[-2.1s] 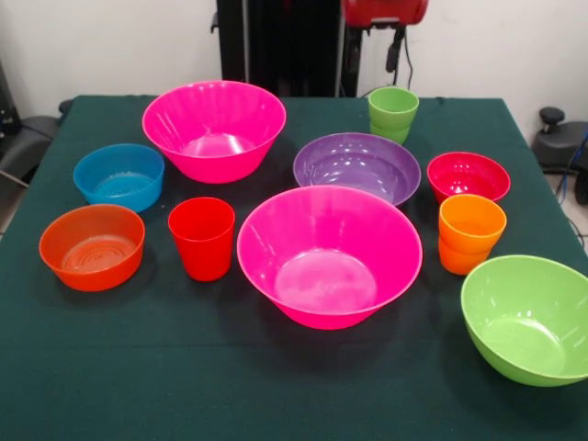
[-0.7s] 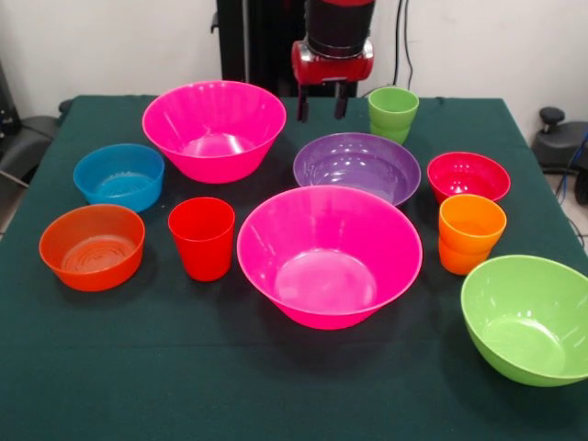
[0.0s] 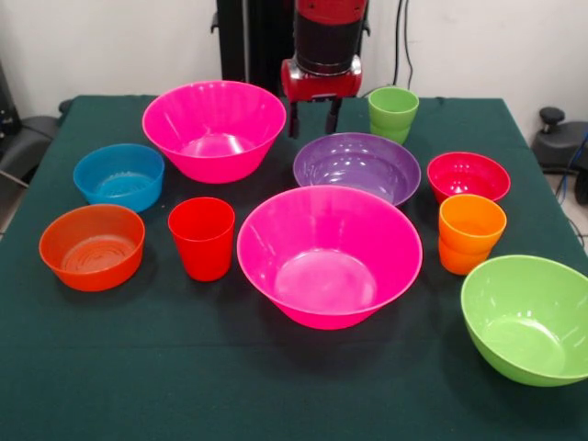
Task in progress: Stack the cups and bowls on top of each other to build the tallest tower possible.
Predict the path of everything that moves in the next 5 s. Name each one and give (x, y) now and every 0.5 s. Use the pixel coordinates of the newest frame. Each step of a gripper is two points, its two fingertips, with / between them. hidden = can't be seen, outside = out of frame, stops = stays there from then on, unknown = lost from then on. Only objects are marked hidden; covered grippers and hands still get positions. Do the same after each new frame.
purple bowl: (356, 172) (357, 166) (354, 165) (365, 171) (378, 175) (380, 176) (380, 177) (378, 171) (382, 152) (385, 166) (386, 166)
small red bowl: (468, 180) (468, 180) (468, 180) (471, 180) (483, 182) (485, 182) stops
gripper: (330, 134)/(303, 137) (322, 145)/(296, 148) (329, 154)/(303, 158) (338, 158)/(312, 163) (352, 160)/(325, 166) (352, 160)/(325, 166) (353, 161)/(325, 168) (351, 171)/(325, 177) (346, 175)/(330, 178) (342, 172)/(330, 175) (336, 162)/(334, 163)

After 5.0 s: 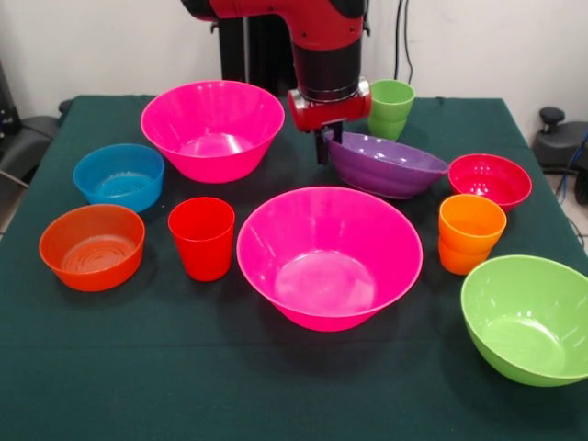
purple bowl: (386, 166) (380, 152) (384, 148) (393, 173) (406, 174) (411, 159) (405, 161) (401, 177) (400, 193) (389, 198) (376, 206)
large pink bowl: (329, 257) (329, 257) (329, 258) (330, 263) (329, 269) stops
gripper: (334, 158)/(333, 158) (330, 137)/(330, 137) (334, 142)/(334, 142) (343, 178)/(343, 178) (353, 167)/(353, 167) (352, 151)/(352, 151) (342, 157)/(342, 157) (333, 191)/(333, 191) (337, 211)/(337, 211) (322, 219)/(322, 219) (311, 225)/(311, 225)

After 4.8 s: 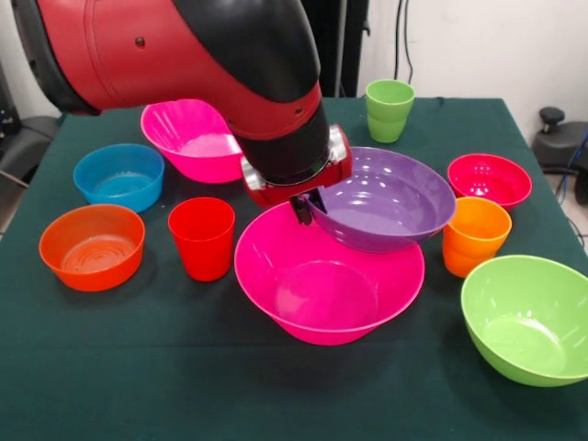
purple bowl: (380, 199) (368, 217) (336, 264) (327, 271) stops
gripper: (318, 221)/(318, 221) (303, 231)/(303, 231) (274, 263)/(274, 263) (284, 270)/(248, 286) (280, 260)/(244, 276) (266, 227)/(229, 244) (182, 126)/(141, 140) (125, 94)/(83, 104) (165, 115)/(127, 125) (192, 117)/(157, 128) (191, 109)/(157, 120)

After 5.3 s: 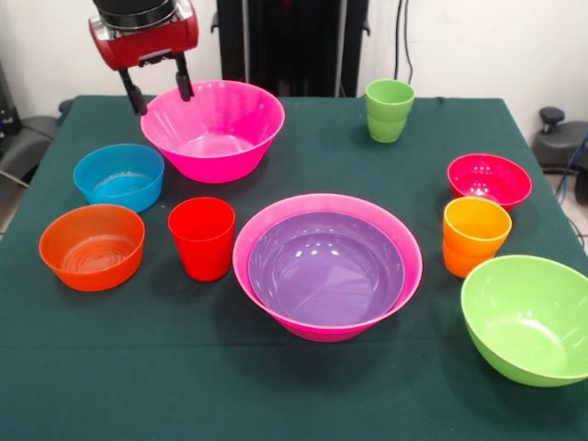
gripper: (187, 103)/(154, 113) (162, 97)/(130, 106) (164, 111)/(132, 119) (186, 120)/(156, 130) (191, 123)/(162, 133) (186, 120)/(156, 130) (178, 117)/(149, 125) (179, 116)/(149, 124) (161, 116)/(132, 123) (158, 124)/(129, 131) (167, 136)/(139, 143)

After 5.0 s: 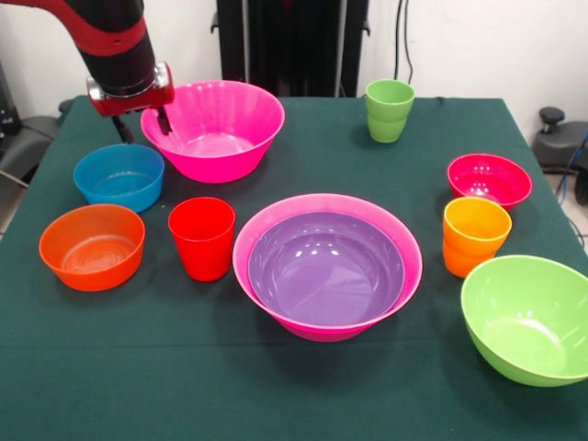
gripper: (168, 137)/(140, 143) (167, 135)/(140, 141) (171, 135)/(144, 141) (171, 134)/(144, 140) (174, 134)/(147, 141) (164, 145)/(136, 151) (156, 151)/(126, 156) (154, 151)/(123, 157) (154, 138)/(122, 144) (139, 144)/(106, 149) (126, 159)/(92, 164)

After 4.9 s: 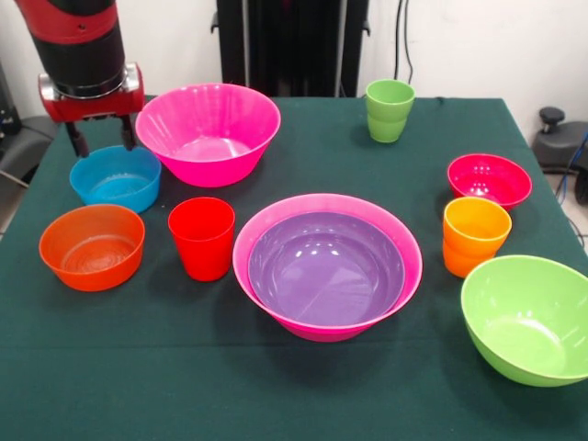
gripper: (130, 152)/(96, 157) (120, 172)/(86, 177) (116, 195)/(82, 201) (109, 203)/(76, 212) (95, 200)/(63, 211) (99, 212)/(68, 226) (113, 215)/(83, 230) (120, 211)/(91, 227) (132, 214)/(103, 230) (146, 213)/(117, 230) (154, 205)/(127, 222)

